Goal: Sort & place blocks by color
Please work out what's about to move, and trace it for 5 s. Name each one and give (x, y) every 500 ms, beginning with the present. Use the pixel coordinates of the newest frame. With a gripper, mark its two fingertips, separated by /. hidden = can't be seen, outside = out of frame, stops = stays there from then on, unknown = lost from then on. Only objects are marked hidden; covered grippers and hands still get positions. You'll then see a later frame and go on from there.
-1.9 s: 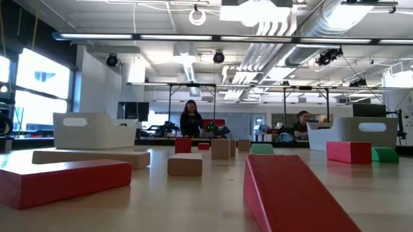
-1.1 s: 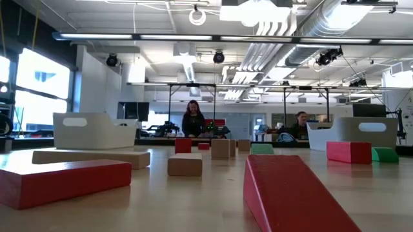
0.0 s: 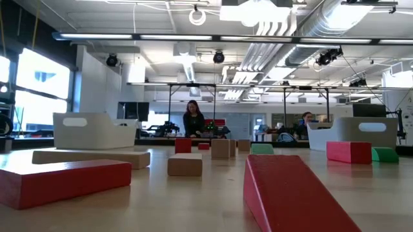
robot's right gripper: outside outside outside outside outside outside outside/(297, 5) (311, 41)/(316, 48) (316, 59)/(324, 65) (323, 77)/(333, 82) (334, 105)/(350, 107)

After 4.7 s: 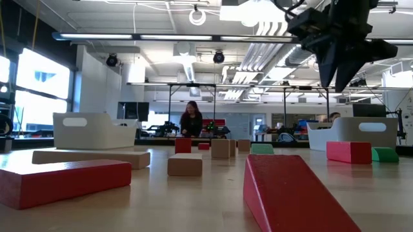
red rectangular block: (349, 152) (346, 151) (343, 149) (341, 150) (341, 152) (342, 145) (336, 120) (324, 84) (326, 76) (336, 91) (339, 107)
robot's right gripper: (327, 89)/(338, 92) (336, 117)/(355, 117) (343, 142)/(362, 139) (332, 143)/(352, 141) (332, 159)/(351, 155) (342, 159)/(351, 156) (327, 118)/(335, 118) (317, 78)/(324, 79) (323, 80)/(331, 79) (334, 96)/(342, 93) (340, 113)/(346, 110)

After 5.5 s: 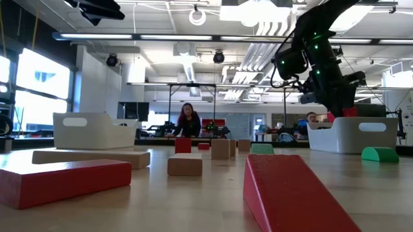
long natural wood block: (91, 159) (91, 159) (91, 159) (91, 159) (91, 159) (91, 159) (91, 159) (92, 159) (100, 141) (96, 101) (68, 68)
robot's left gripper: (125, 18)/(121, 11) (135, 46)/(131, 41) (140, 62)/(134, 57) (144, 61)/(137, 52) (126, 90)/(114, 82) (108, 125)/(89, 123) (97, 155)/(75, 156) (95, 160)/(82, 161) (98, 150)/(87, 151) (112, 99)/(104, 97) (67, 77)/(58, 73)
robot's right gripper: (344, 120)/(350, 117) (342, 120)/(350, 114) (337, 111)/(345, 106) (324, 103)/(333, 100) (321, 102)/(330, 98) (321, 102)/(330, 98) (321, 102)/(330, 98) (320, 102)/(330, 98) (320, 102)/(330, 99) (311, 98)/(320, 96) (302, 92)/(312, 93)

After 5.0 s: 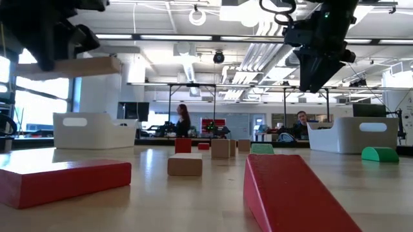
long natural wood block: (68, 68) (9, 55) hidden hidden hidden hidden hidden hidden hidden hidden hidden
robot's left gripper: (67, 77)/(58, 73) outside outside outside outside outside outside (2, 54)/outside (64, 51)/(57, 41) (73, 53)/(67, 45) (77, 53)/(70, 45)
robot's right gripper: (302, 92)/(312, 93) (300, 90)/(309, 92) (299, 89)/(308, 91) (297, 89)/(307, 91) (296, 88)/(306, 91) (288, 84)/(296, 88) (272, 72)/(275, 78) (266, 65)/(263, 70) (272, 60)/(259, 62) (279, 59)/(273, 69) (303, 36)/(301, 58)

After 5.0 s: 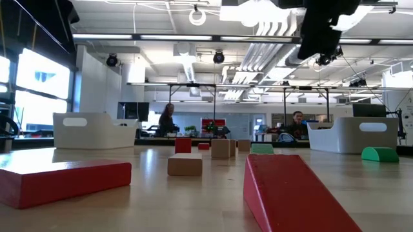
robot's left gripper: (77, 53)/(70, 45) (80, 52)/(74, 45) (82, 52)/(78, 44) (82, 52)/(80, 44) (85, 51)/(85, 44) (88, 50)/(89, 43) (91, 50)/(92, 42) stops
robot's right gripper: (303, 36)/(301, 58) (338, 20)/(332, 48) (395, 57)/(384, 86) outside outside outside outside outside outside outside outside

